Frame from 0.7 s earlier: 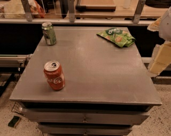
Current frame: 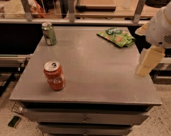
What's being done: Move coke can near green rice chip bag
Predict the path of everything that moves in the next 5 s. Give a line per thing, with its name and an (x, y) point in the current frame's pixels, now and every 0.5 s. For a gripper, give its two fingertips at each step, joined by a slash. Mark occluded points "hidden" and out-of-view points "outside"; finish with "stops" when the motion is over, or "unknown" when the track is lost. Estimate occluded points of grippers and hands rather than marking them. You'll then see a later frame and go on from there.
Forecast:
red coke can: (54, 76) (54, 76) (54, 76) (54, 76) (54, 76) (54, 76) (54, 75) (56, 71) (63, 62) (71, 52) (88, 40)
robot gripper with yellow fingers: (138, 76)/(135, 32) (110, 81)/(112, 43) (90, 79)/(95, 47) (80, 82)/(86, 49) (69, 88)/(76, 53) (58, 94)/(65, 56) (49, 87)/(57, 59) (46, 76)/(55, 59) (54, 66)/(63, 49) (62, 57)/(71, 40) (80, 44)/(89, 28)

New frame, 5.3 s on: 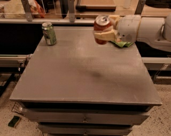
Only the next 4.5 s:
red coke can: (102, 30) (116, 19) (128, 24) (134, 31) (132, 35) (133, 38) (134, 41) (134, 43) stops
robot gripper with yellow fingers: (94, 34)/(104, 18) (108, 22)/(119, 7) (119, 26)/(131, 13) (125, 33)/(137, 22) (124, 35)/(135, 27) (122, 40)/(138, 28) (119, 44)/(141, 30) (118, 48)/(144, 32) (119, 50)/(147, 33) (129, 53)/(161, 34)

